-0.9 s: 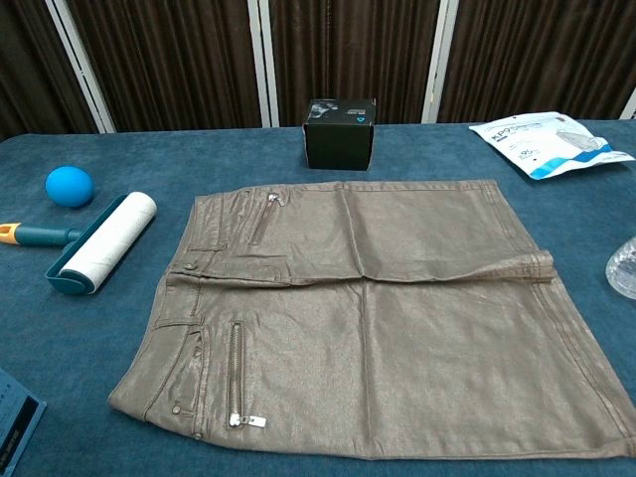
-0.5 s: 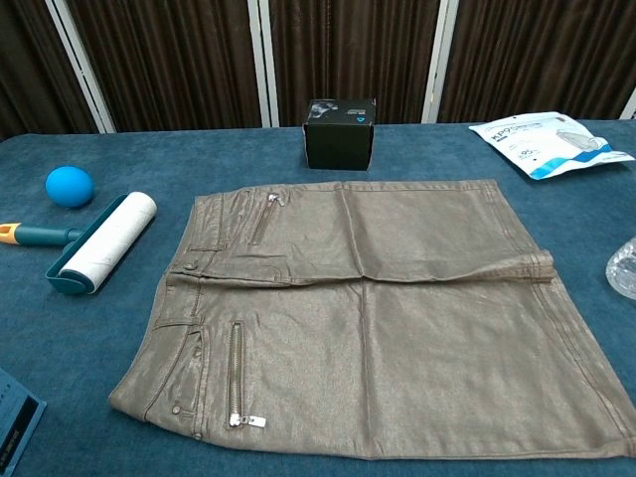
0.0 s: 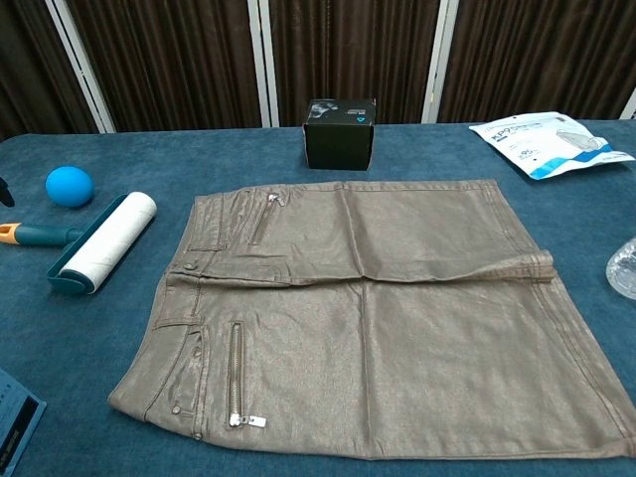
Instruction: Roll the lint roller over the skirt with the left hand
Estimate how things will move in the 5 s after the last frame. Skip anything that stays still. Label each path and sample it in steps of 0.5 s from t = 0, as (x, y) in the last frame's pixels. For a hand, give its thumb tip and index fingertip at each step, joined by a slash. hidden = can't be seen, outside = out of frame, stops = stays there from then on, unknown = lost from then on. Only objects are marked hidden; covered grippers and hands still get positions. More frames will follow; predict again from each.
teal lint roller: (91, 241) (91, 241) (95, 241) (99, 233) (125, 202) (179, 191) (227, 217) (296, 243) (353, 259) (322, 248) (227, 218)
left robot hand: (0, 248)/(12, 206) (34, 249)/(64, 213) (47, 251)/(70, 221) (55, 243)/(72, 218) (76, 206)/(93, 182) (133, 180)/(151, 161) (186, 197)/(203, 182) (255, 219)/(273, 203) (312, 234)/(330, 216) (279, 228)/(298, 211) (186, 202)/(205, 187)

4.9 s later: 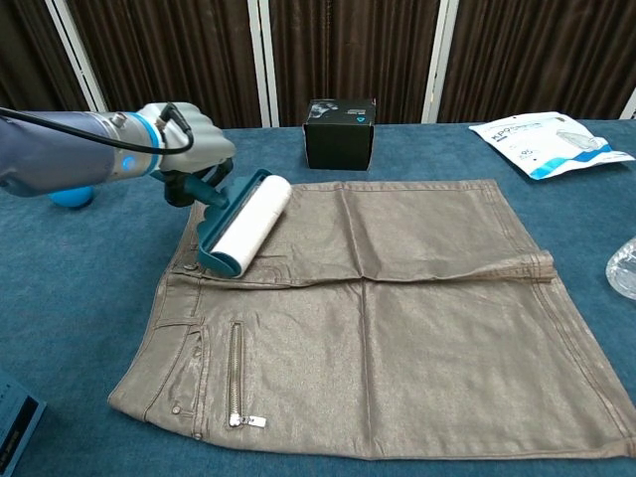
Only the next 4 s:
teal lint roller: (233, 217) (204, 222) (288, 245) (344, 261) (271, 244) (195, 239) (135, 237) (113, 241) (112, 244)
left robot hand: (192, 201)/(211, 186) (162, 209)/(182, 194) (243, 232)/(263, 216) (296, 249)/(317, 234) (226, 234)/(246, 219) (150, 231)/(173, 214) (90, 233)/(115, 214) (58, 221)/(91, 170) (44, 196)/(88, 99)

